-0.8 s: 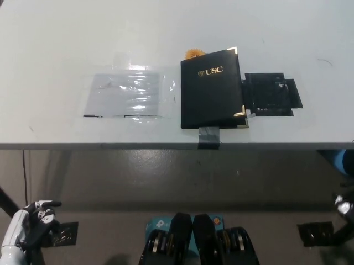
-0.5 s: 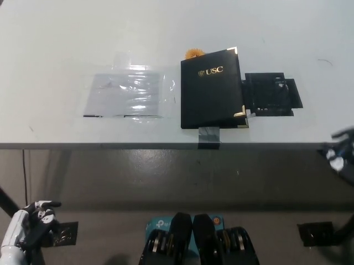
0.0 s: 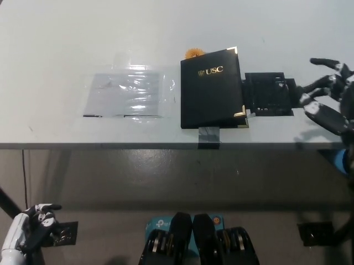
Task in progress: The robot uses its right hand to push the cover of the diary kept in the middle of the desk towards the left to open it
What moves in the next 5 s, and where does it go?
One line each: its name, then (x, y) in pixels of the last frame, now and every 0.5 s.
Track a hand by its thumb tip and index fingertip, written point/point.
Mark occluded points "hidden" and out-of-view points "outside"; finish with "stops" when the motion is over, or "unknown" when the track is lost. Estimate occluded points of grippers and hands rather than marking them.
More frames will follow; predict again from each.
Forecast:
black USC diary: (213, 90) (213, 90) (213, 90) (213, 90) (213, 90) (210, 88) (209, 86) (206, 89) (187, 89) (175, 90) (179, 89)
left hand: (52, 214)/(62, 207) (52, 216)/(62, 209) (53, 215)/(64, 208) (58, 213)/(69, 206) (62, 211)/(73, 205) (64, 211)/(74, 204) (71, 211)/(81, 205) (78, 207)/(88, 200) (81, 204)/(91, 198) (89, 199)/(98, 194) (86, 206)/(96, 200)
right hand: (299, 89)/(310, 60) (276, 84)/(302, 57) (263, 83)/(291, 72) (255, 92)/(279, 85) (245, 97)/(265, 93) (224, 87)/(246, 80) (182, 96)/(217, 93) (154, 114)/(192, 95) (157, 134)/(181, 92) (156, 149)/(157, 101) (161, 140)/(166, 91)

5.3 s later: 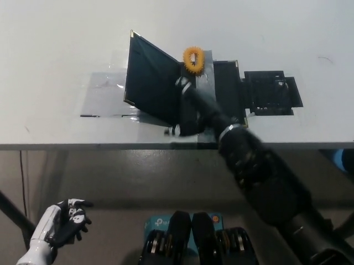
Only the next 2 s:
left hand: (83, 211)/(93, 205) (85, 221)/(96, 214) (86, 224)/(97, 216) (67, 225)/(78, 218) (65, 224)/(76, 218)
right hand: (165, 132)/(177, 82) (187, 97)/(201, 43) (230, 113)/(255, 71) outside (348, 232)/(353, 222)

